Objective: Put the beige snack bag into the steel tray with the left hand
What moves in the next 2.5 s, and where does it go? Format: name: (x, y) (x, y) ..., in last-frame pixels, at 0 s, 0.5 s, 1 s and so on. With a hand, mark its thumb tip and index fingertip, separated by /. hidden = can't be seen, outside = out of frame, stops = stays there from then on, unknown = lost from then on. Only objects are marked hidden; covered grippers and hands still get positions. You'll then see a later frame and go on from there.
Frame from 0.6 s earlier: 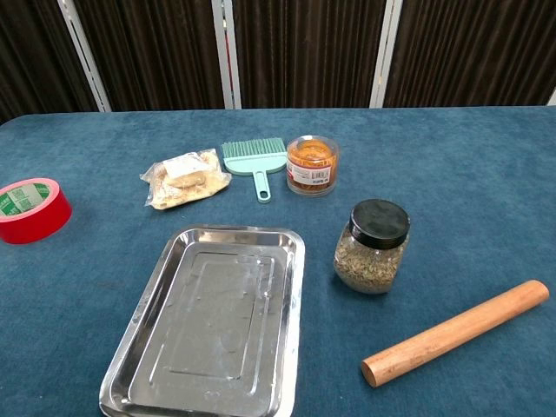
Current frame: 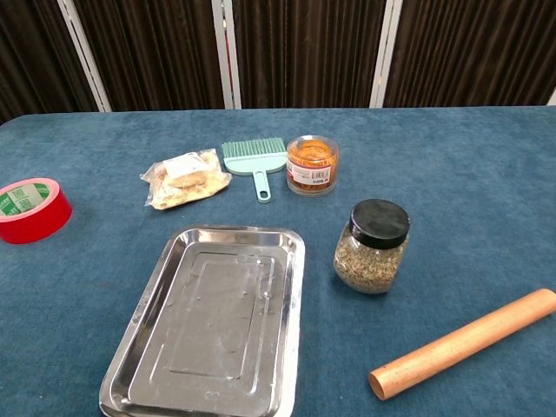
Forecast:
beige snack bag: (185, 179) (185, 179) (185, 179) (182, 171) (180, 162) (184, 196)
left robot hand: outside (49, 182)/(61, 113) (146, 193)/(156, 134) (175, 178)/(170, 150) (180, 163)/(169, 136) (172, 191)/(163, 160)

